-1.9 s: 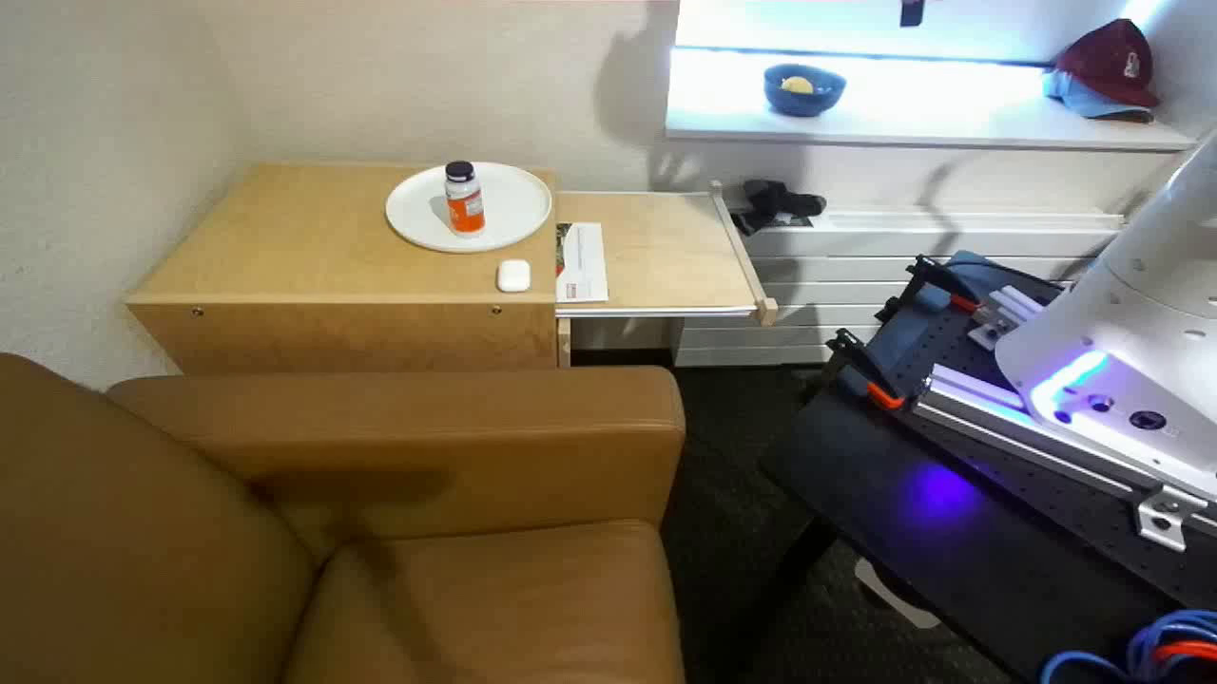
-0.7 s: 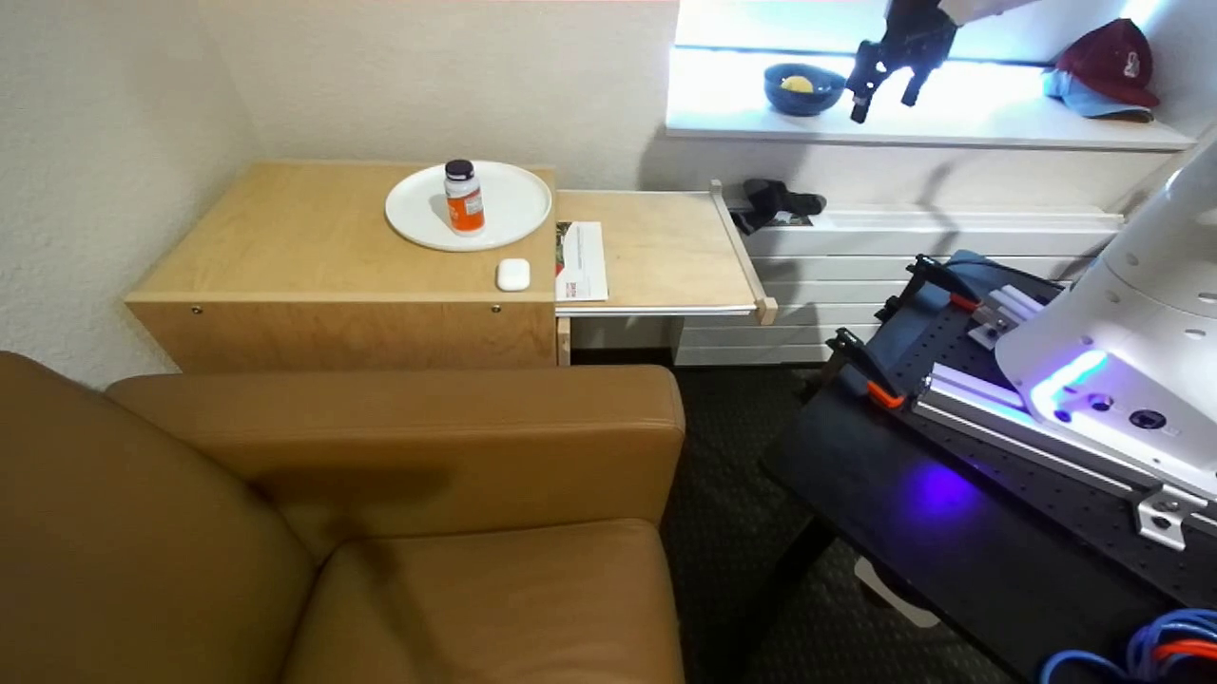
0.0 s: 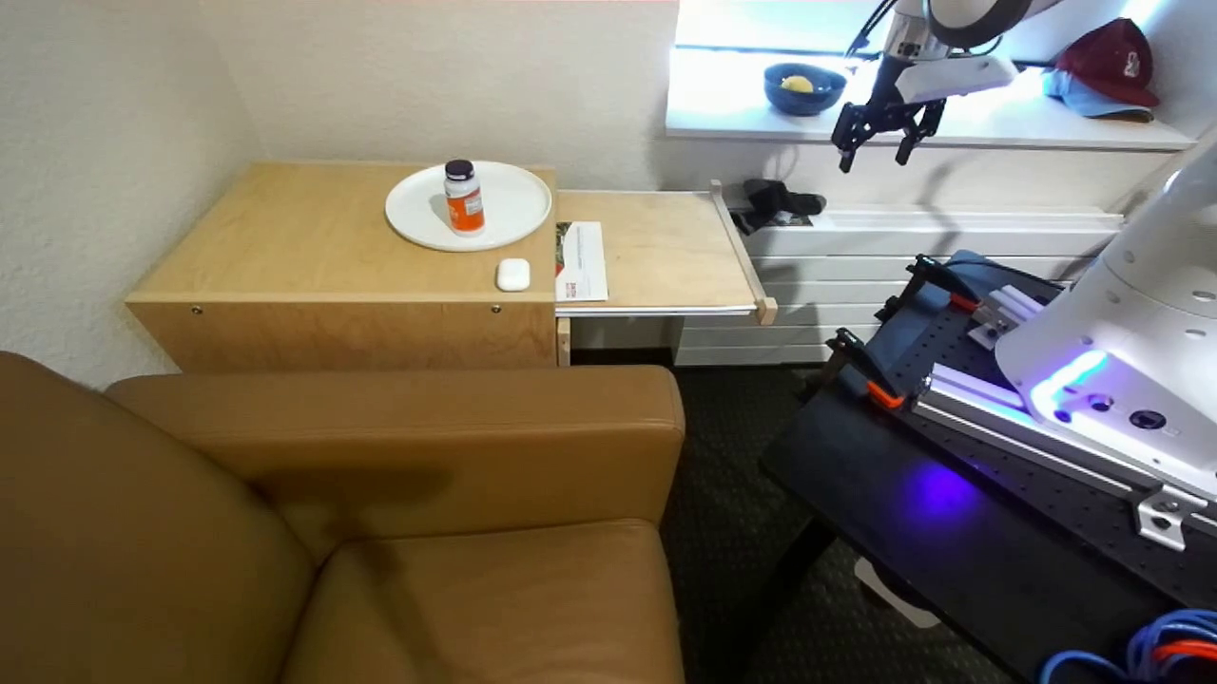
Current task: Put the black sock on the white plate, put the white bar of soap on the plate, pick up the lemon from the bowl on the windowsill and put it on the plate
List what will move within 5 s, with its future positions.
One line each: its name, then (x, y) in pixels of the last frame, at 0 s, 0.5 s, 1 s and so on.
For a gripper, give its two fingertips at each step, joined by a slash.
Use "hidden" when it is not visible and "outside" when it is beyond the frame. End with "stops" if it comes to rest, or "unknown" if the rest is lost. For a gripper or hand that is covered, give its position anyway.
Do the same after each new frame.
black sock: (776, 205) (776, 205) (776, 205) (776, 205) (776, 205) (776, 205) (776, 205) (775, 205) (770, 209) (784, 196) (795, 144)
gripper: (894, 163)/(844, 172) (858, 195)/(808, 189) (845, 197)/(797, 188) (808, 189)/(769, 173) (806, 190)/(767, 176) (799, 200)/(759, 193) (797, 203)/(758, 195) (786, 206)/(766, 202) (773, 223)/(772, 223) (781, 187)/(780, 186) (801, 117)/(800, 116)

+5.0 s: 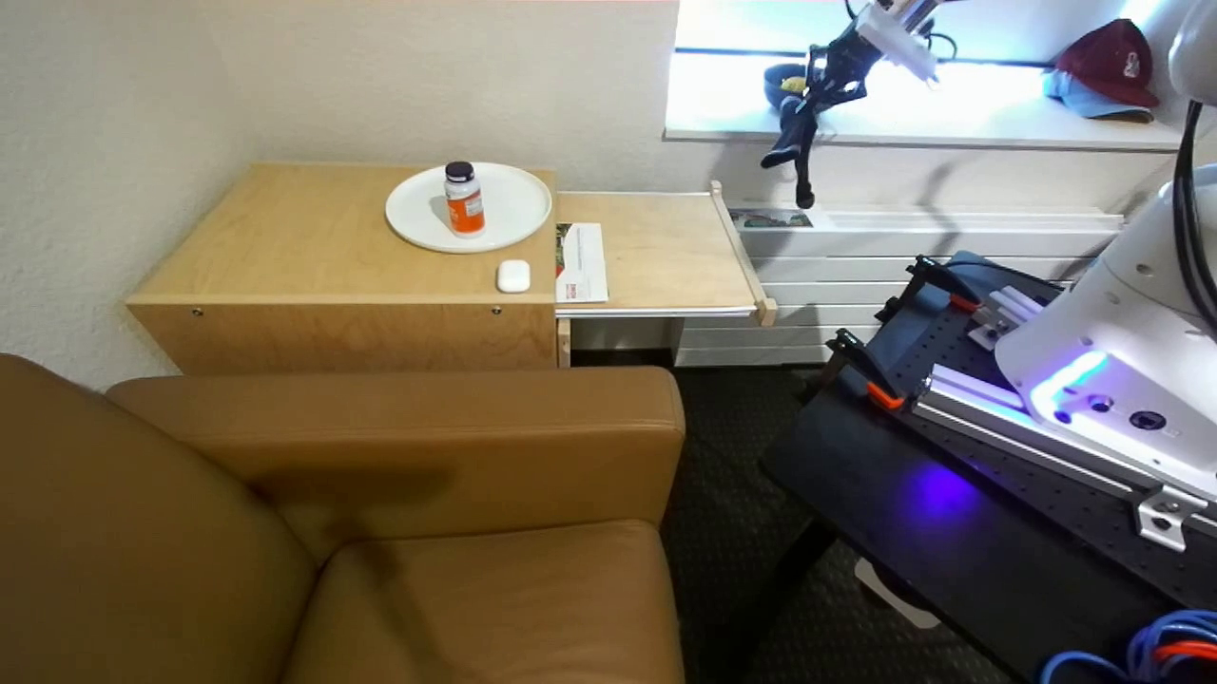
black sock: (795, 144) (753, 124) (708, 96) (673, 67) (562, 55) (539, 66) (498, 84) (448, 104) (405, 123) (436, 157) (428, 165)
gripper: (801, 117)/(800, 116) (799, 105)/(798, 105) (689, 37)/(688, 36) (684, 31)/(683, 31) (557, 1)/outside (538, 17)/(537, 16) (462, 46)/(461, 45) (427, 71)/(425, 71) (400, 77)/(398, 77) (435, 122)/(434, 122) (424, 127)/(422, 126)

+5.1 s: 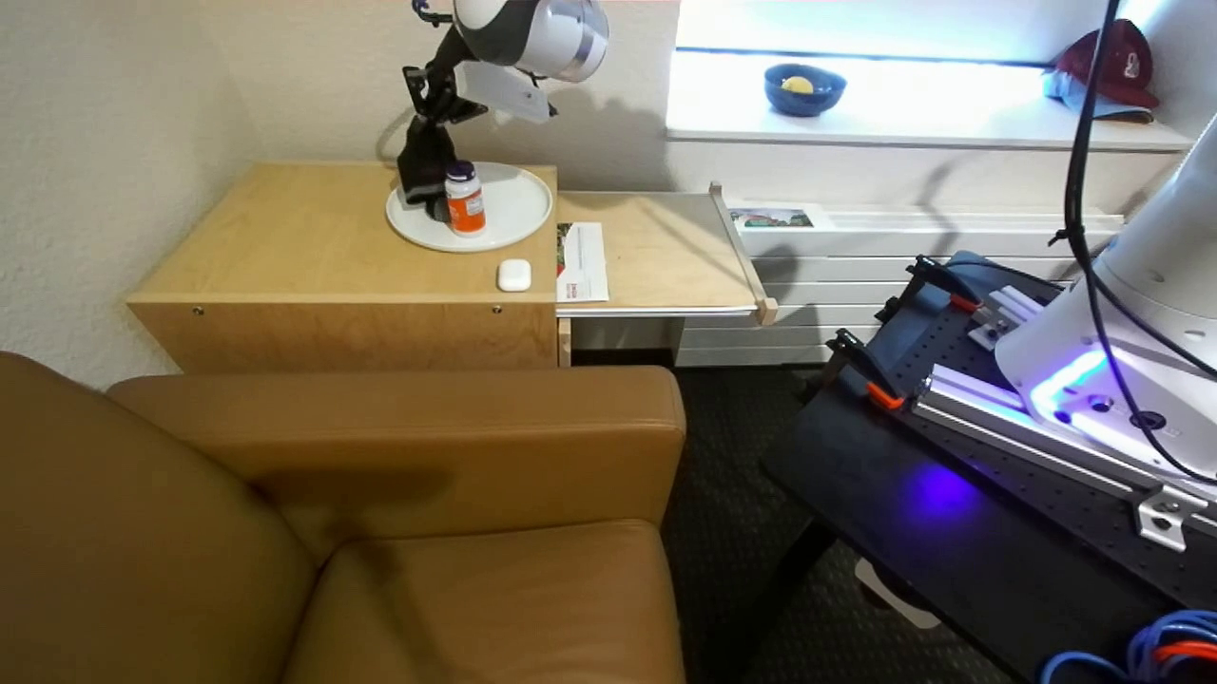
gripper: (422, 128)/(421, 128) (443, 138)/(434, 136) (474, 122)/(434, 111) (543, 41)/(481, 23) (636, 39)/(573, 19) (634, 100)/(573, 99) (579, 181)/(521, 199) (545, 219)/(485, 231) (550, 233)/(490, 245) (552, 261)/(492, 271) (553, 263)/(494, 271)

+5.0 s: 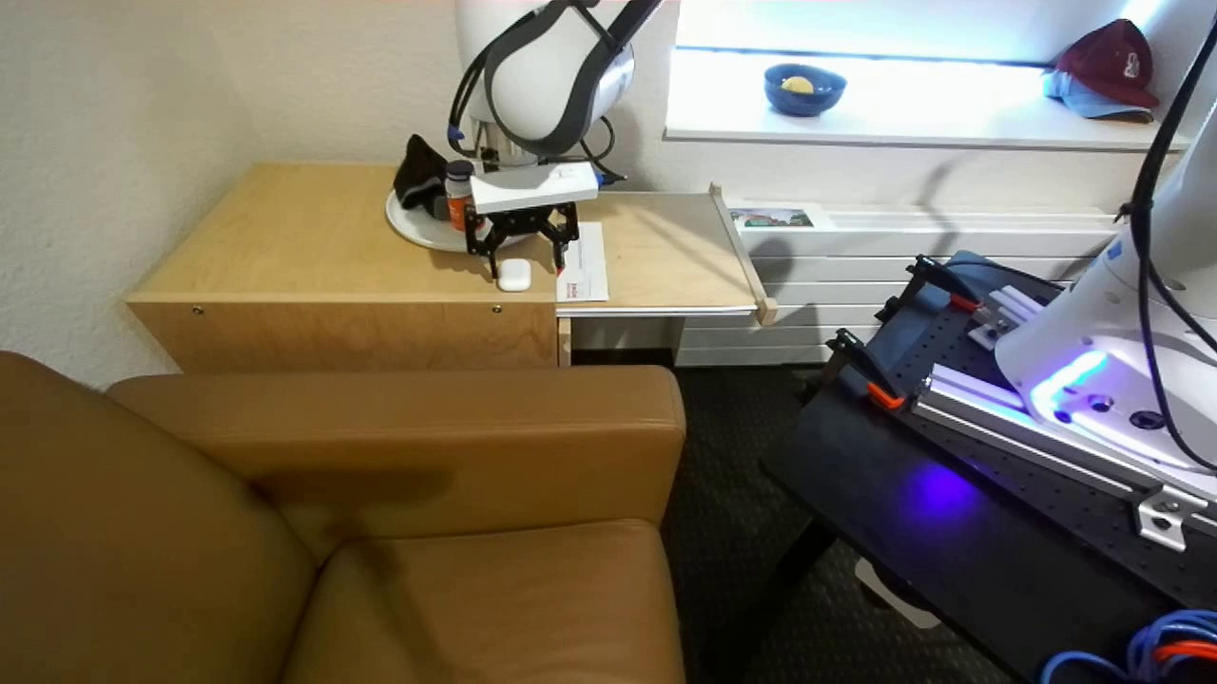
white bar of soap: (513, 276) (526, 274) (544, 235) (564, 193) (555, 196) (530, 192) (518, 178) (497, 156) (492, 168) (491, 173) (489, 179)
gripper: (553, 263)/(494, 271) (539, 270)/(508, 275) (547, 256)/(517, 261) (578, 187)/(548, 191) (571, 195)/(541, 195) (544, 197)/(518, 188) (530, 183)/(506, 171) (507, 160)/(488, 145) (498, 168)/(483, 151) (487, 182)/(475, 164) (492, 183)/(478, 161)

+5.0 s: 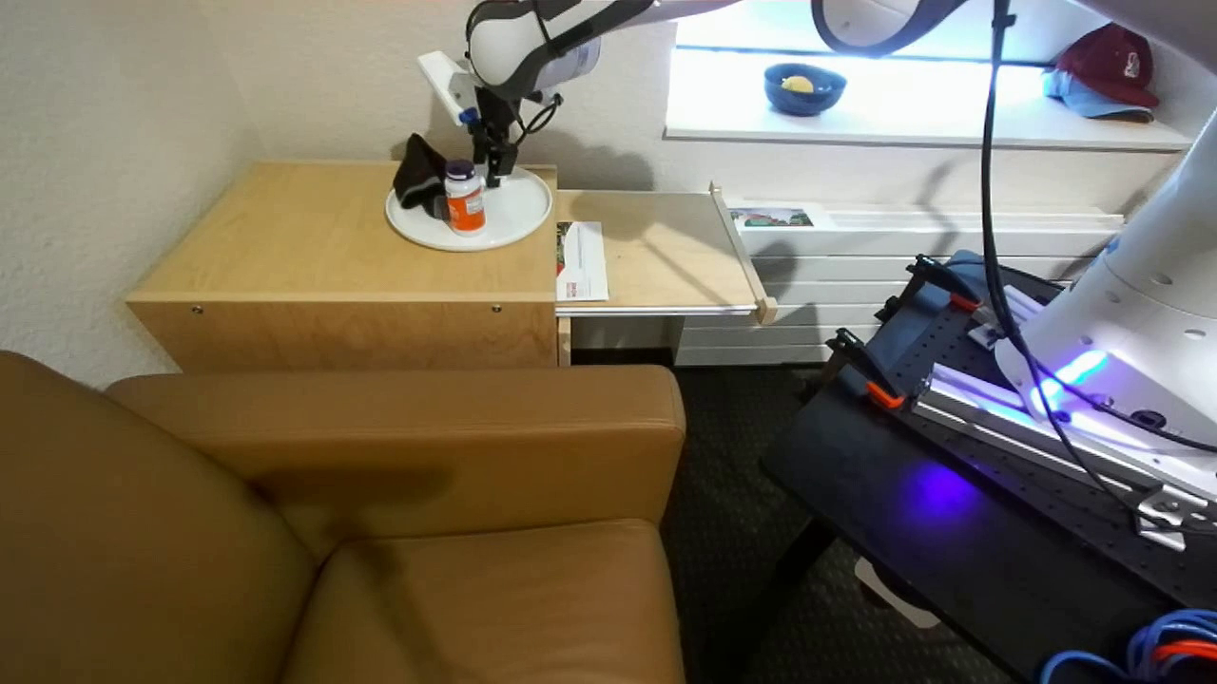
gripper: (492, 183)/(478, 161) (516, 159)/(493, 133) (592, 110)/(557, 104) (640, 98)/(605, 93) (640, 98)/(606, 92) (676, 138)/(645, 136) (743, 187)/(723, 181) (811, 184)/(802, 173) (793, 179)/(790, 167) (809, 101)/(823, 92) (815, 67)/(837, 62)

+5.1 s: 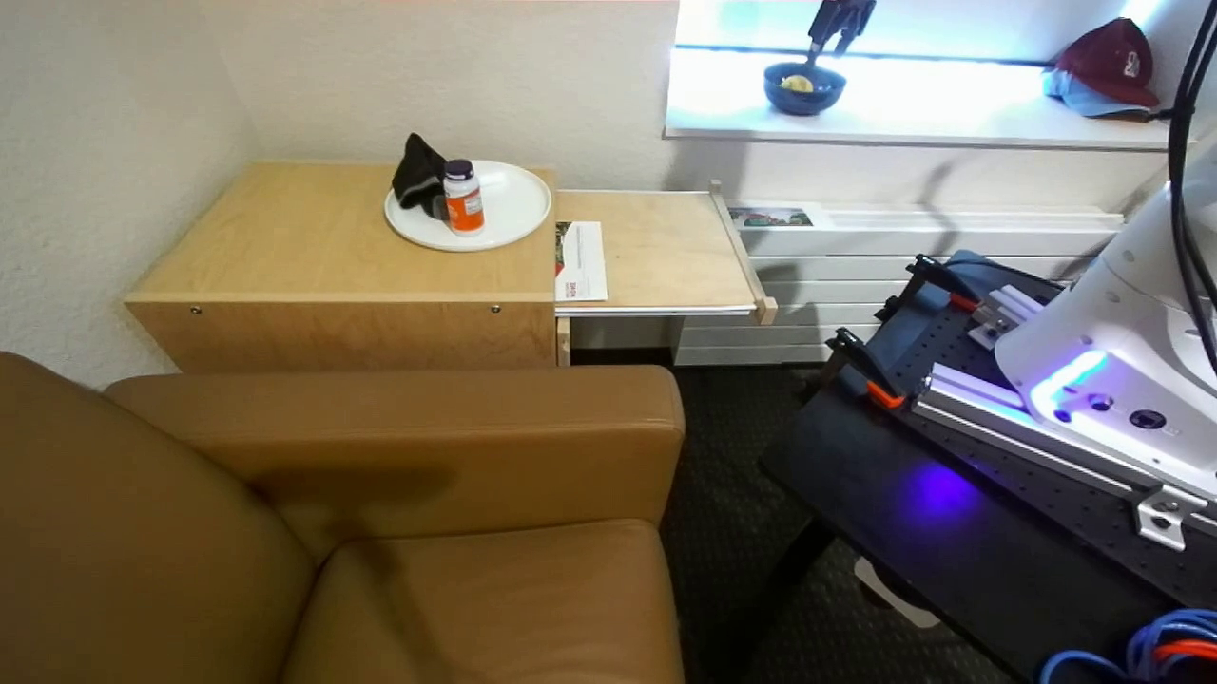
gripper: (813, 68)/(836, 62) (787, 50)/(821, 52) (790, 61)/(825, 62) (800, 85)/(837, 86) (793, 85)/(830, 87) (787, 88)/(823, 92) (784, 86)/(807, 88) (788, 84)/(806, 86) (784, 88)/(819, 93) stops

